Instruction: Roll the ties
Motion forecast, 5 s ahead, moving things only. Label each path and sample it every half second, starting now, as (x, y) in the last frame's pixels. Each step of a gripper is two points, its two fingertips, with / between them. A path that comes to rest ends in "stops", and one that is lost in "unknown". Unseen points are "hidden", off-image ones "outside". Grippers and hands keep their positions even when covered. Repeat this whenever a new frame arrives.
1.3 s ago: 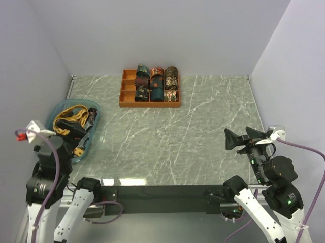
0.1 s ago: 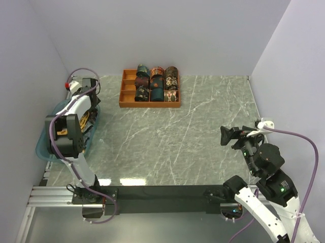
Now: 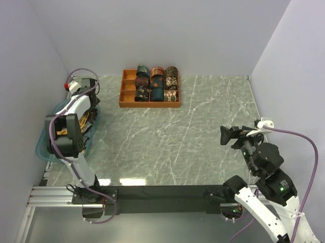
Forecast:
yellow patterned tie: (72, 127) (74, 125) (77, 124) (79, 123) (118, 104) (164, 103) (176, 132) (178, 131) stops
robot's left gripper: (82, 114)/(92, 105) (81, 116)/(88, 108) (82, 110)/(82, 110) (80, 84)/(80, 84) (124, 70)/(124, 70) (173, 86)/(173, 86) (183, 119)/(192, 118) (154, 105)/(168, 102) (150, 114)/(160, 112) (144, 111)/(156, 110) (147, 112)/(155, 111)
robot's right gripper: (221, 125)/(241, 125) (221, 123)/(240, 125) (214, 122)/(232, 125) (200, 119)/(218, 118) (191, 115)/(207, 112) (198, 115)/(216, 113) (197, 121)/(214, 120) (188, 132)/(203, 130) (185, 138)/(195, 137) (179, 142)/(188, 141) (174, 144)/(184, 143)

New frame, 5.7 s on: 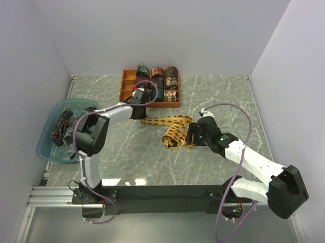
yellow patterned tie: (175, 130) (171, 130) (168, 130) (168, 125) (166, 126) (165, 128) (165, 128) (167, 129) (174, 130) stops
robot's left gripper: (142, 117)/(142, 117) (129, 124)/(129, 124) (128, 125)/(128, 125) (131, 121)/(131, 121) (121, 125)/(121, 125) (118, 125)/(118, 125) (117, 126)/(117, 126) (117, 127)/(117, 127) (123, 131)/(123, 131) (123, 135)/(123, 135) (116, 137)/(116, 137)
robot's right gripper: (186, 139)/(197, 140) (184, 139)/(196, 141) (188, 136)/(189, 136) (206, 111)/(206, 111) (167, 132)/(175, 126) (190, 119)/(204, 122) (187, 120)/(196, 129) (195, 123)/(195, 123) (218, 112)/(218, 112) (208, 116)/(213, 115) (202, 110)/(209, 110)

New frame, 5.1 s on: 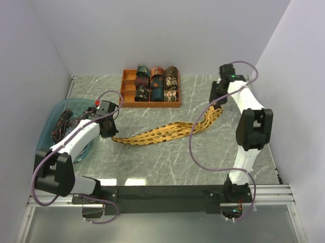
yellow patterned tie: (175, 130) (176, 128) (177, 127) (177, 127) (176, 127) (174, 127) (173, 127) (173, 127) (175, 127) (186, 126) (191, 126)
robot's left gripper: (112, 136)/(112, 136) (111, 137)/(111, 137) (116, 137)/(116, 137) (119, 136)/(119, 136) (113, 136)/(113, 136) (111, 136)/(111, 136) (107, 135)/(108, 133) (100, 137)/(110, 126) (105, 137)/(116, 128) (109, 138)/(122, 131) (114, 135)/(126, 130)
robot's right gripper: (209, 103)/(215, 105) (210, 108)/(212, 109) (223, 110)/(225, 112) (235, 112)/(238, 115) (215, 112)/(222, 116) (207, 115)/(213, 119) (205, 113)/(208, 115) (204, 114)/(204, 114) (216, 114)/(216, 114) (231, 115)/(231, 115) (206, 110)/(210, 112)

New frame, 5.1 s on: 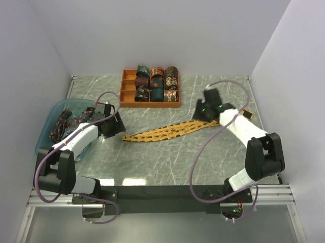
robot's left gripper: (115, 134)/(125, 130) (115, 133)/(125, 128) (116, 133)/(126, 129) (118, 135)/(127, 131) (118, 136)/(127, 132) (118, 136)/(127, 132) (118, 136)/(127, 132) (119, 136)/(127, 132) (119, 136)/(127, 132) (121, 138)/(129, 135) (124, 140)/(126, 139)
robot's right gripper: (194, 118)/(199, 119) (173, 142)/(178, 141) (168, 139)/(173, 138) (168, 135)/(174, 135) (167, 131)/(172, 130) (168, 131)/(173, 130) (169, 133)/(171, 132) (170, 132)/(170, 132) (169, 124)/(169, 124) (169, 121)/(169, 121) (168, 120)/(168, 120)

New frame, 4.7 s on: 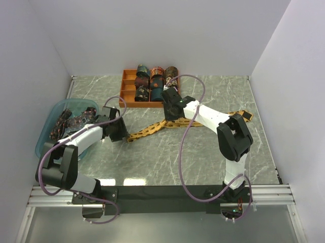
robot's left gripper: (122, 139)/(129, 136) (123, 139)/(123, 139) (119, 140)/(120, 139) (118, 139)/(119, 138) (118, 139)/(120, 139) (129, 135)/(129, 135) (128, 139)/(131, 138) (129, 128)/(145, 130) (161, 117)/(172, 125) (174, 121)/(181, 130) (176, 123)/(181, 130)
robot's right gripper: (169, 119)/(169, 119) (168, 121)/(169, 121) (200, 115)/(205, 116) (208, 119)/(212, 120) (212, 120)/(213, 120) (224, 115)/(224, 115) (222, 114)/(228, 115) (215, 113)/(229, 120) (213, 122)/(226, 130) (211, 127)/(224, 135) (211, 127)/(223, 135)

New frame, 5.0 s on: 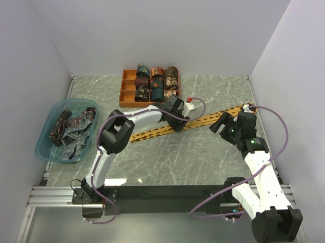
robot's left gripper: (176, 123)/(181, 130) (178, 125)/(181, 130) (173, 125)/(179, 133) (150, 122)/(158, 125) (136, 130)/(140, 130) (134, 141)/(137, 140) (132, 143)/(135, 142) (126, 140)/(134, 137) (127, 141)/(133, 138) (128, 141)/(133, 138) (129, 140)/(131, 139)
robot's right gripper: (211, 127)/(223, 135) (209, 126)/(221, 134) (209, 126)/(221, 133) (189, 119)/(199, 123) (163, 119)/(171, 121) (155, 123)/(163, 125) (148, 126)/(152, 126) (147, 131)/(147, 131) (145, 135)/(145, 135) stops

